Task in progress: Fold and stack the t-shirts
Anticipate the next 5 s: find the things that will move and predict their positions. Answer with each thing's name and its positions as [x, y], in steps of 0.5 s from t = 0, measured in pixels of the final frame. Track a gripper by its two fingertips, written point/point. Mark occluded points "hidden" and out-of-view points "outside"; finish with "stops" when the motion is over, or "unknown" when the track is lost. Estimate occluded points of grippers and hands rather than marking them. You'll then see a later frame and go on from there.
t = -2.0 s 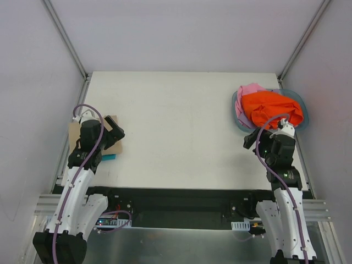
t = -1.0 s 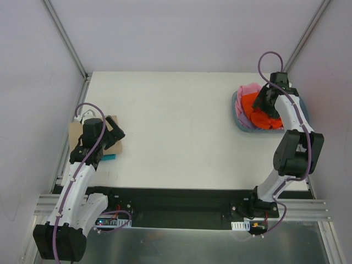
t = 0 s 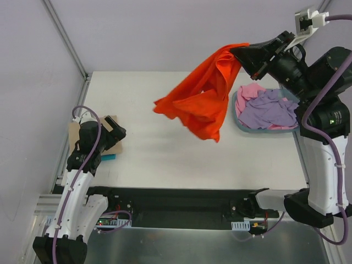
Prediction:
orange t-shirt: [202, 95] [186, 138] [186, 143] [186, 145] [185, 145] [183, 145] [181, 143] [180, 138] [200, 121] [181, 129] [180, 135]
robot's left gripper: [108, 140]/[124, 129] [100, 146]/[116, 133] [115, 146]/[129, 134] [137, 142]/[149, 134] [152, 140]/[153, 140] [147, 138]/[148, 138] [146, 139]/[147, 139] [133, 113]/[133, 113] [94, 102]/[95, 102] [110, 87]/[110, 87] [115, 114]/[134, 106]
robot's right gripper: [232, 47]/[232, 47] [200, 96]/[217, 96] [205, 129]/[222, 127] [209, 145]/[227, 145] [199, 162]/[216, 157] [186, 170]/[199, 166] [202, 162]/[202, 162] [243, 124]/[243, 124] [292, 105]/[292, 105] [264, 107]/[266, 107] [229, 119]/[249, 123]

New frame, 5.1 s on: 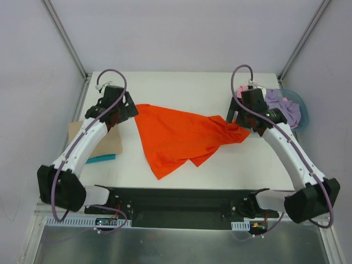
orange t-shirt: [180, 135] [179, 135] [179, 135] [179, 133] [172, 135] [167, 138] [167, 138] [169, 138] [179, 136] [178, 131] [174, 116]
robot's left gripper: [116, 120]/[134, 112] [141, 169]/[156, 164] [157, 178]/[165, 177] [158, 171]/[158, 171] [126, 149]/[126, 149] [125, 149]/[125, 149] [125, 149]/[125, 149] [123, 147]/[123, 147] [105, 116]/[106, 116] [105, 106]/[105, 106] [60, 86]/[60, 86]
robot's right gripper: [231, 119]/[251, 123] [237, 130]/[256, 136] [242, 131]/[261, 139] [243, 135]/[262, 142] [233, 148]/[252, 154] [228, 164]/[238, 168] [224, 162]/[231, 165] [224, 159]/[224, 159] [249, 115]/[249, 115] [258, 104]/[258, 104] [334, 86]/[334, 86]

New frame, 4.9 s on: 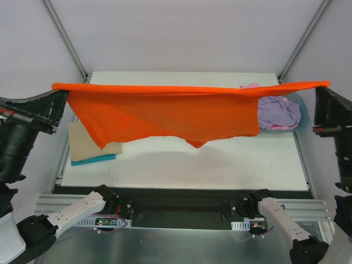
orange t-shirt: [171, 111] [187, 136] [179, 145] [178, 142] [179, 143] [178, 148] [177, 150] stops
robot's left gripper: [68, 84]/[68, 84] [75, 76]/[76, 76] [138, 106]/[138, 105] [136, 106]/[137, 106] [134, 103]/[134, 103] [132, 119]/[132, 119] [126, 116]/[126, 116] [125, 123]/[126, 122] [118, 121]/[135, 113] [133, 121]/[148, 114] [133, 125]/[148, 118]
robot's right gripper: [320, 83]/[320, 83] [345, 73]/[345, 73] [233, 93]/[233, 93] [226, 92]/[226, 92] [228, 105]/[228, 105] [227, 126]/[227, 126] [226, 137]/[226, 137] [223, 157]/[225, 157] [213, 146]/[232, 148] [201, 131]/[218, 134] [207, 135]/[224, 139]

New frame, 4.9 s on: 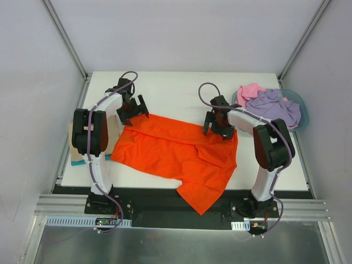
orange t-shirt: [178, 153] [182, 149] [184, 147] [184, 147] [186, 146] stops
robot's left gripper: [133, 124]/[148, 117] [132, 128]/[148, 120] [130, 129]/[145, 121] [130, 128]/[147, 120] [137, 149]/[154, 143] [137, 154]/[154, 147] [128, 150]/[146, 143] [119, 175]/[131, 167] [122, 173]/[129, 168] [125, 169]/[126, 168] [127, 167]/[128, 167]
robot's right gripper: [207, 135]/[224, 139] [207, 125]/[224, 129] [210, 114]/[226, 116] [196, 125]/[214, 124] [202, 137]/[219, 137] [206, 132]/[223, 132] [197, 125]/[214, 122] [209, 143]/[228, 142] [212, 145]/[230, 145] [212, 148]/[231, 148] [205, 178]/[223, 172]

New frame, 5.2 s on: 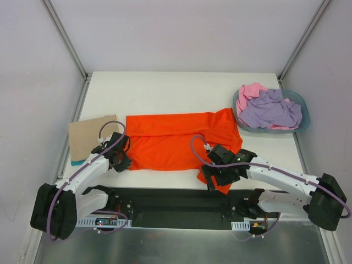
orange t-shirt: [188, 145] [188, 145] [187, 144] [185, 141] [184, 135] [184, 132] [183, 131] [183, 131] [180, 130] [170, 131] [177, 137]
robot's left gripper: [128, 167]/[128, 167] [129, 167]/[129, 166] [129, 167]/[129, 167] [129, 163]/[129, 163] [127, 151]/[127, 151] [127, 141]/[127, 141] [121, 140]/[133, 131] [131, 130]/[147, 120] [141, 141]/[156, 133] [158, 164]/[174, 156] [185, 170]/[202, 165]
robot's right gripper: [209, 189]/[226, 183] [213, 193]/[226, 188] [223, 188]/[225, 187] [224, 166]/[225, 166] [225, 142]/[226, 142] [223, 124]/[224, 124] [213, 115]/[225, 112] [202, 130]/[219, 129] [194, 128]/[209, 133] [181, 106]/[194, 111] [180, 103]/[192, 109]

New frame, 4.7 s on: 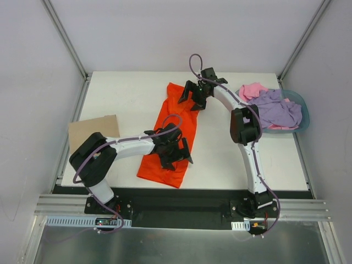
orange t-shirt: [172, 135] [181, 138] [184, 139] [184, 138] [184, 138] [184, 137] [184, 136] [185, 123] [185, 116] [186, 115] [186, 113]
robot's left gripper: [175, 169]/[192, 162] [195, 173]/[212, 168] [195, 168]/[214, 164] [164, 169]/[183, 167] [155, 183]/[165, 181] [161, 186]/[163, 185] [163, 184]/[163, 184] [170, 148]/[170, 148] [170, 125]/[170, 125] [170, 121]/[170, 121] [168, 120]/[171, 119]
robot's right gripper: [179, 103]/[191, 110] [181, 102]/[193, 109] [190, 96]/[203, 102] [206, 131]/[222, 135] [198, 176]/[214, 175] [198, 189]/[211, 186] [202, 188]/[202, 188] [199, 149]/[199, 149] [201, 128]/[201, 128] [201, 123]/[201, 123] [202, 119]/[204, 119]

